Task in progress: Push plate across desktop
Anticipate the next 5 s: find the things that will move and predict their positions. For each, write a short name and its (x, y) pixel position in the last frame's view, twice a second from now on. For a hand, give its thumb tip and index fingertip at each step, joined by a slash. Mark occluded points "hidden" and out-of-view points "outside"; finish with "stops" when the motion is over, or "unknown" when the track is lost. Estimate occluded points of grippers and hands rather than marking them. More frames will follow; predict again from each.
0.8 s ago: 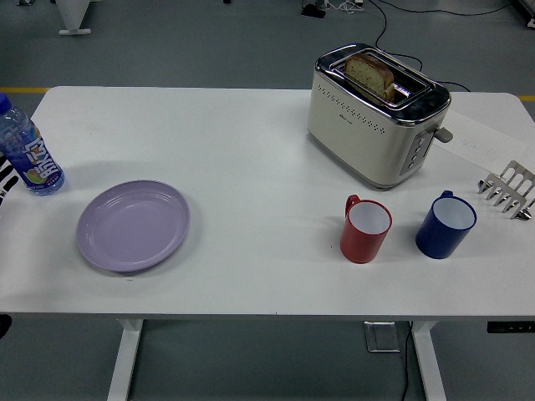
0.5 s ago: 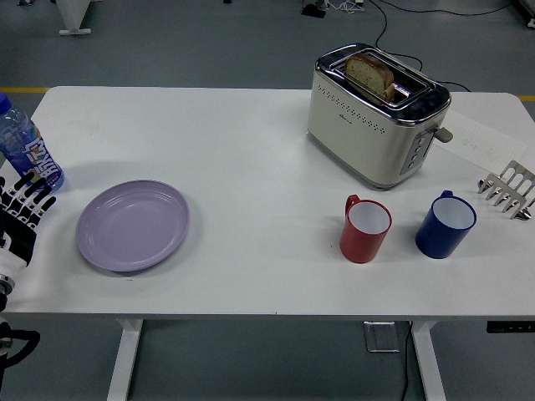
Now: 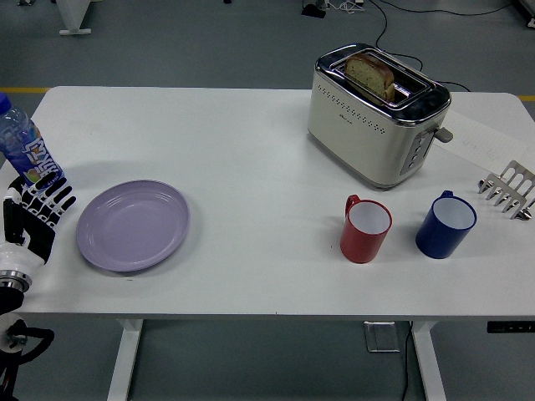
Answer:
purple plate: (133, 226) (140, 228) (149, 231) (167, 238) (192, 243) (206, 247) (221, 251) (236, 256) (244, 259) stops
black and white robot hand: (23, 178)/(53, 174) (41, 181)/(71, 177) (60, 184)/(90, 179) (87, 182)/(117, 180) (115, 185)/(146, 183) (130, 183)/(161, 181) (148, 182)/(179, 182) (167, 183)/(197, 184) (171, 179)/(201, 181) (141, 170)/(170, 170) (63, 161)/(92, 159)

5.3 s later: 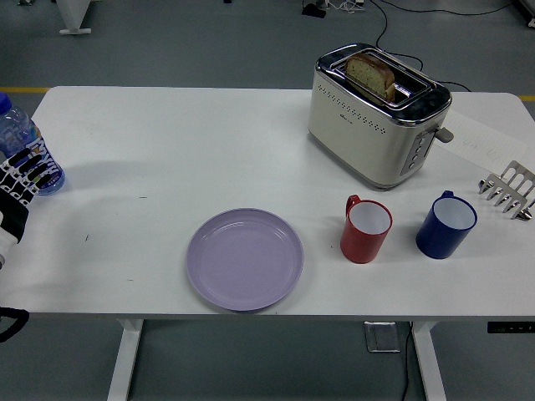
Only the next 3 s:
robot's left hand: (20, 157) outside outside outside outside stops

